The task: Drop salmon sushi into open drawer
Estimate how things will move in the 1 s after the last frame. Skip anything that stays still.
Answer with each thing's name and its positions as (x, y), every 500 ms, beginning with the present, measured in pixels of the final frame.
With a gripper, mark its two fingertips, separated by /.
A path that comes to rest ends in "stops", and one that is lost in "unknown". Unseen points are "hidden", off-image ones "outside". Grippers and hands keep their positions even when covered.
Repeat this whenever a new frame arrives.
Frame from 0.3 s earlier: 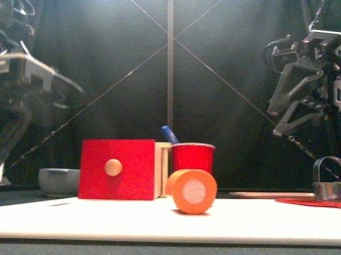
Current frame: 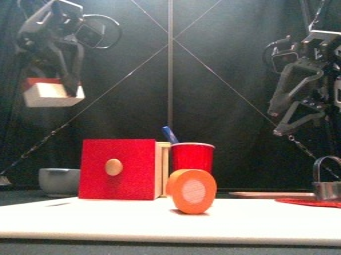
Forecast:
salmon sushi: (53, 92) (102, 101) (122, 133)
left gripper: (72, 96)/(55, 90) (112, 103)/(108, 100) (130, 138)/(125, 135)
right gripper: (271, 114)/(277, 134) (273, 117)/(281, 137) (275, 119)/(285, 140)

